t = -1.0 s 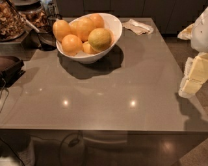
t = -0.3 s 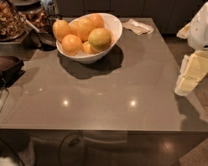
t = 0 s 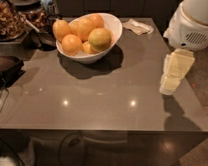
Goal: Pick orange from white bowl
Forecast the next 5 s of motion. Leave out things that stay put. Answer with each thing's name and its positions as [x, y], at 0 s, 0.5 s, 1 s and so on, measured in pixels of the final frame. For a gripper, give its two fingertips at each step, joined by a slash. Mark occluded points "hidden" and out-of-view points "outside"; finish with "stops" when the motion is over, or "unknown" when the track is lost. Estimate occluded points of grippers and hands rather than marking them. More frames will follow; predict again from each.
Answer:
robot gripper: [166, 92]/[165, 36] [159, 86]/[163, 34] [139, 72]/[150, 25] [130, 65]/[145, 22] [109, 54]/[132, 20] [102, 47]/[128, 19] [94, 40]/[125, 18] [89, 36]/[121, 19] [88, 37]/[116, 23] [88, 37]/[113, 24] [88, 39]/[112, 26]

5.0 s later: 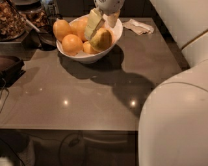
large yellowish orange: [100, 40] [100, 40] [100, 40] [100, 40] [100, 40] [102, 36] [109, 34] [113, 34] [121, 36] [129, 44] [132, 52]
robot gripper: [88, 39]/[112, 26] [90, 42]/[111, 30] [90, 45]/[110, 34] [90, 48]/[110, 37] [92, 48]/[109, 37] [94, 44]/[109, 33] [102, 44]/[112, 29] [106, 44]/[115, 29] [112, 46]/[122, 30] [118, 54]/[127, 37] [121, 62]/[129, 45]

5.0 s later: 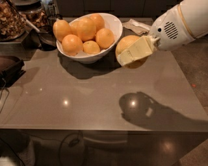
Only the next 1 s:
large yellowish orange: [132, 52] [124, 53] [120, 57]
robot gripper: [121, 62]/[129, 45] [115, 63]/[122, 46] [112, 67]/[117, 49]

